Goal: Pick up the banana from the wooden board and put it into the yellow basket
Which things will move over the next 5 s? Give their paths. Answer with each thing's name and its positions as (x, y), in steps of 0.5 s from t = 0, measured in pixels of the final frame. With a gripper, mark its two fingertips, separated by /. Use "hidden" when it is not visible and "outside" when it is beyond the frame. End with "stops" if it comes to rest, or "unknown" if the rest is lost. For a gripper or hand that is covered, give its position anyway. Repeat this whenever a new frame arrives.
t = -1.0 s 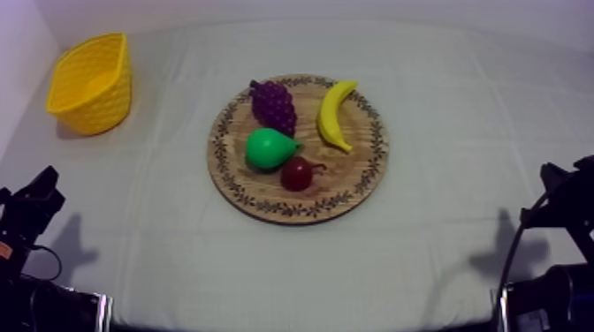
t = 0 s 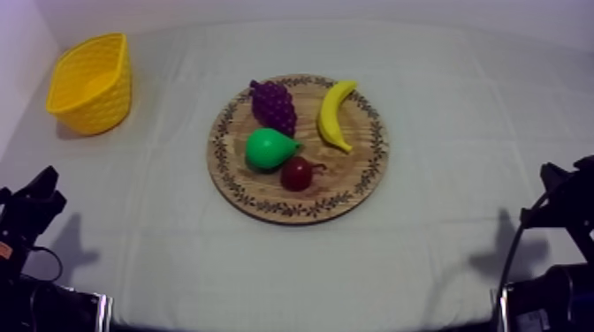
robot's left gripper: (54, 172)/(54, 172) (57, 172)/(57, 172) (45, 108)/(45, 108) (92, 15)/(95, 14) (180, 8)/(183, 8) (260, 35)/(264, 35) (301, 51)/(327, 56) (295, 70)/(348, 81) (304, 90)/(352, 103) (317, 91)/(362, 103) (317, 105)/(355, 115)

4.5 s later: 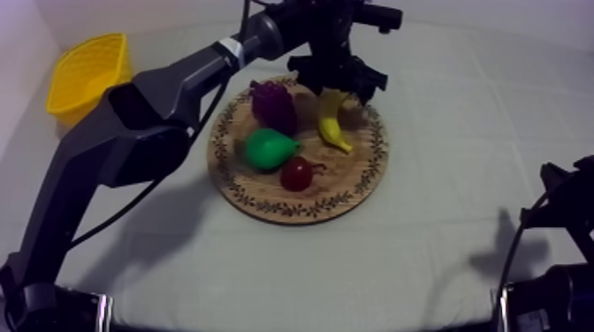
yellow banana: (333, 115) (334, 114) (335, 112) (317, 106) (227, 82) (138, 57) (66, 37) hidden hidden hidden hidden
robot's left gripper: (317, 91)/(362, 103) (317, 105)/(355, 115) (322, 104)/(341, 108) (314, 82)/(333, 85) (210, 2)/(231, 1) outside (52, 42)/(67, 37) (50, 58)/(69, 53) (36, 62)/(76, 52) (17, 37)/(56, 26) outside/(21, 23)

